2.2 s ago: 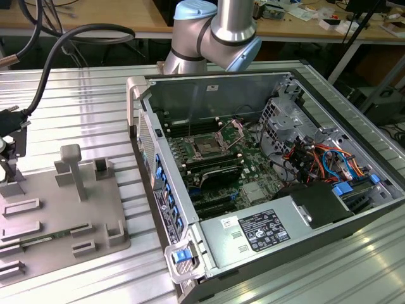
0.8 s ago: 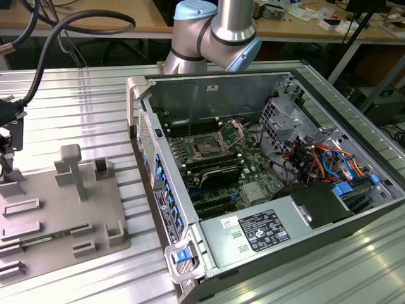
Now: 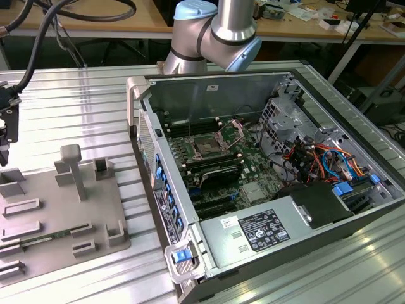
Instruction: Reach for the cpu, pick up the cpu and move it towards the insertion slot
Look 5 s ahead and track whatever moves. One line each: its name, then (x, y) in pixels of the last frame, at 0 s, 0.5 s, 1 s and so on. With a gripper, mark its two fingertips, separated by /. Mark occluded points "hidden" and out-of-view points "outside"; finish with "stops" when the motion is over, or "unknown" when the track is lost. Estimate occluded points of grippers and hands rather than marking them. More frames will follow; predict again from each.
gripper: (7, 167)/outside (5, 165)/outside (4, 163)/outside (4, 163)/outside (6, 162)/outside (6, 160)/outside (4, 156)/outside (4, 155)/outside (7, 154)/outside stops

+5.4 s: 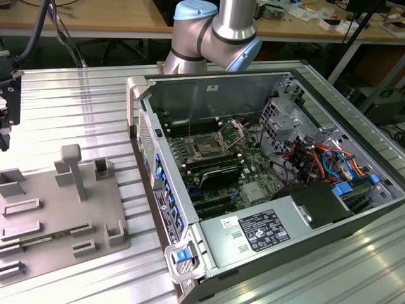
square silver CPU: hidden hidden hidden (0, 138) (1, 136) (3, 135) (5, 135) (8, 134) (11, 134) (15, 133) (20, 133)
gripper: (7, 153)/outside (4, 148)/outside (5, 145)/outside (15, 144)/outside (20, 143)/outside (25, 142)/outside (29, 141)/outside (33, 141)/outside (37, 140)/outside (41, 140)/(1, 146) (45, 139)/(5, 145)

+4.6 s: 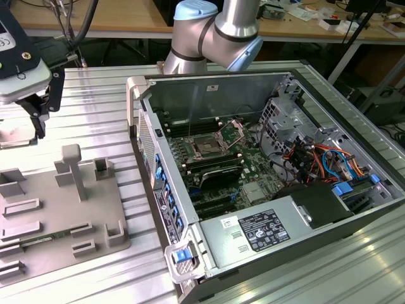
square silver CPU: (16, 133) (21, 133) (25, 132) (29, 131) (33, 130) (38, 130) (42, 130) (46, 129) (49, 129) (53, 128) (58, 127)
gripper: (42, 139)/(1, 146) (46, 139)/(6, 145) (51, 138)/(11, 144) (54, 138)/(15, 144) (58, 137)/(18, 143) (61, 136)/(22, 143) (67, 136)/(28, 142) (69, 135)/(31, 141) (73, 135)/(35, 141) (75, 134)/(38, 140) (80, 134)/(43, 139)

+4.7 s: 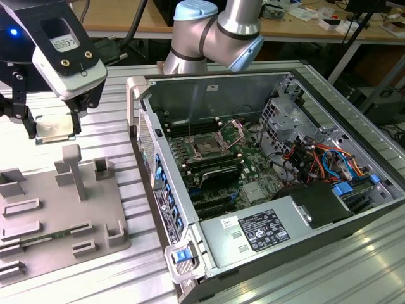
square silver CPU: (54, 128) (60, 127) (65, 126) (71, 126) (77, 125) (83, 124) (89, 124) (96, 123) (102, 122) (108, 121) (116, 120)
gripper: (77, 134)/(40, 140) (81, 133)/(45, 139) (87, 133)/(50, 138) (92, 132)/(56, 137) (97, 131)/(62, 136) (105, 130)/(70, 135) (110, 129)/(75, 134) (114, 128)/(80, 134) (120, 127)/(87, 133) (126, 127)/(93, 132) (131, 126)/(99, 131)

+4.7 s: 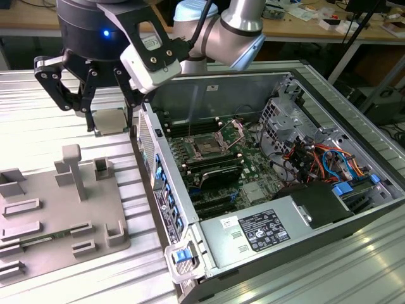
square silver CPU: (110, 121) (119, 120) (128, 119) (138, 118) (143, 118) (145, 117) (149, 116) (165, 114) (176, 114) (185, 113) (194, 112)
gripper: (128, 126)/(95, 131) (135, 125)/(103, 130) (144, 124)/(113, 129) (153, 122)/(123, 127) (158, 122)/(129, 127) (158, 122)/(129, 126) (161, 120)/(132, 124) (178, 118)/(151, 123) (189, 117)/(163, 121) (197, 116)/(171, 120) (206, 115)/(182, 119)

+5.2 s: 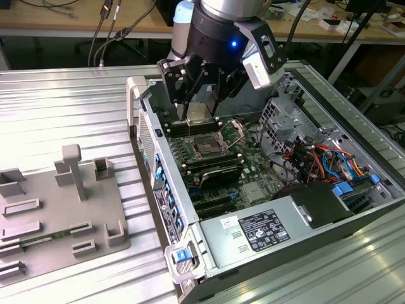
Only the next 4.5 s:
square silver CPU: (198, 112) (205, 112) (211, 111) (215, 109) (215, 107) (216, 105) (217, 103) (219, 101) (220, 99) (221, 98)
gripper: (209, 115)/(185, 119) (214, 114)/(191, 118) (220, 113)/(197, 117) (223, 111)/(201, 114) (224, 109)/(202, 112) (225, 106)/(203, 110) (226, 104)/(204, 108) (227, 103)/(206, 106) (228, 101)/(207, 104) (229, 100)/(208, 103)

